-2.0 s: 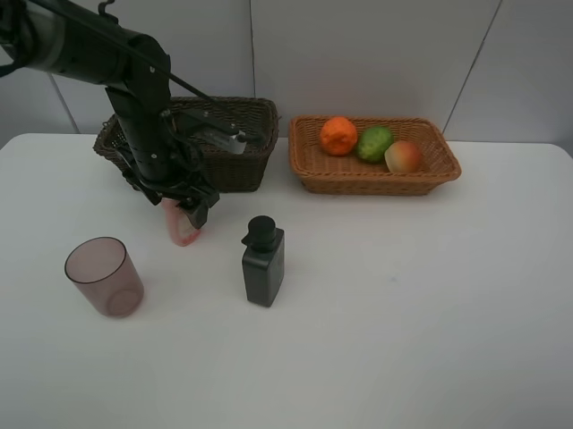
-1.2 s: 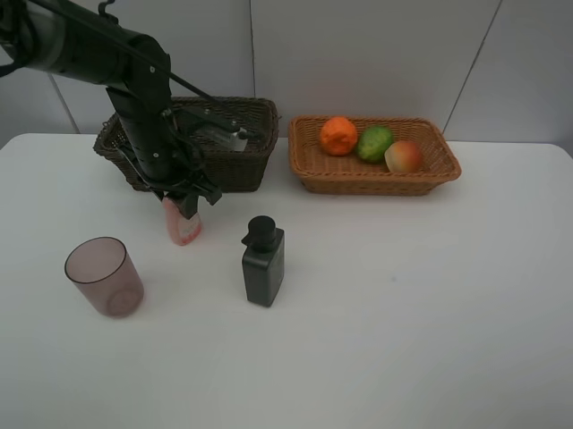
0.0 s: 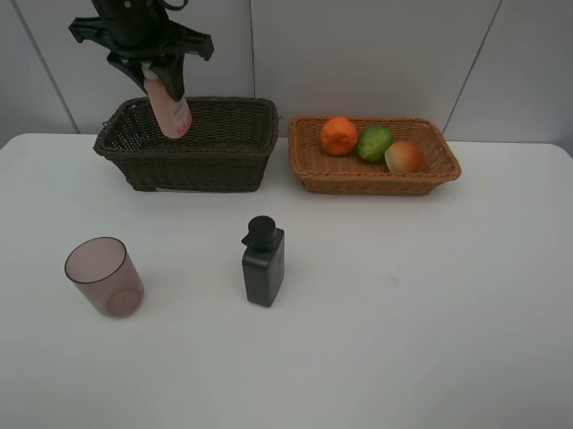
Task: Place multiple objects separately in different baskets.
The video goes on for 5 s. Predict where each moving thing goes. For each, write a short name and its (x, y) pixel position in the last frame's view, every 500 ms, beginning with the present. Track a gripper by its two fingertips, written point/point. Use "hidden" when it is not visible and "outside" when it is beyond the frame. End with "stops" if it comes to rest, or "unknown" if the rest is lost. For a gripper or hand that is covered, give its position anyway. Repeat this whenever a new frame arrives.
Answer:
pink bottle with white cap: (167, 105) (151, 117) (153, 138) (160, 135) stops
black robot gripper: (149, 92)/(177, 99) (131, 109)/(160, 115) (135, 133)/(162, 139) (127, 119)/(171, 123) (155, 114)/(208, 126) (208, 152)/(263, 170) (225, 194)/(285, 217) (241, 225)/(299, 249) (237, 242)/(294, 265) (245, 255)/(277, 265) (245, 255)/(276, 265)

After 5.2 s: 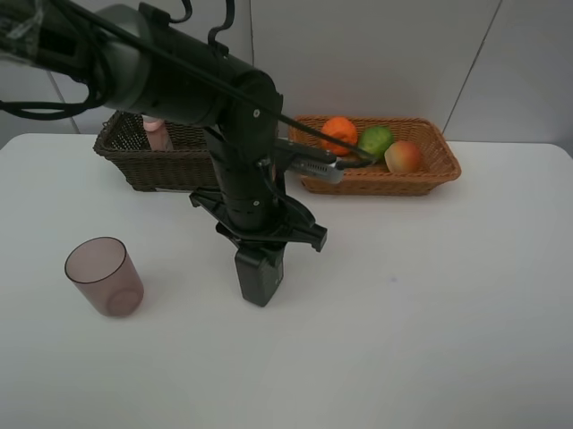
black rectangular bottle: (260, 262) (246, 218) (223, 135) (205, 86) (222, 114) (227, 123) stops
black robot gripper: (244, 255)/(276, 265) (230, 209)/(262, 220) (207, 125)/(239, 134) (189, 78)/(219, 85) (209, 113)/(234, 118) (212, 126)/(243, 132) (195, 110)/(245, 120) (166, 106)/(209, 123) (103, 166)/(134, 190) (79, 215)/(112, 236) (87, 233)/(118, 251)

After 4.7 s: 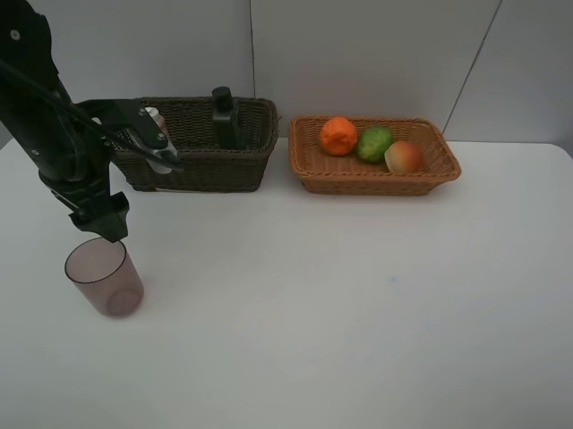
translucent mauve cup: (105, 277) (111, 276) (112, 276) (110, 279) (108, 287) (107, 295) (107, 298) (107, 297) (107, 295) (116, 273) (124, 251)
black robot gripper: (84, 223)/(117, 242) (88, 239)/(118, 256) (90, 243)/(120, 259) (91, 239)/(122, 253) (81, 251)/(111, 266) (63, 278)/(92, 298) (63, 294)/(88, 324) (74, 296)/(85, 338) (85, 291)/(95, 338) (96, 270)/(114, 311) (107, 249)/(134, 285)

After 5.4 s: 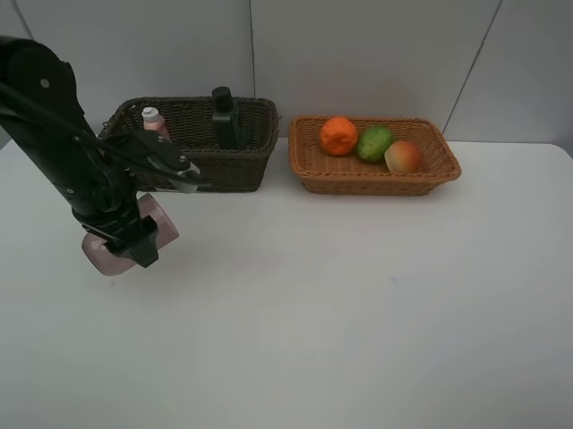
translucent mauve cup: (130, 235) (144, 185) (157, 134) (167, 90) (170, 99) (180, 116) (191, 134) stops
black robot gripper: (115, 234)/(148, 266) (127, 182)/(168, 201) (139, 129)/(189, 136) (147, 81)/(198, 89) (151, 92)/(197, 99) (158, 110)/(205, 115) (145, 90)/(205, 97) (81, 65)/(148, 74) (18, 63)/(98, 74) outside outside

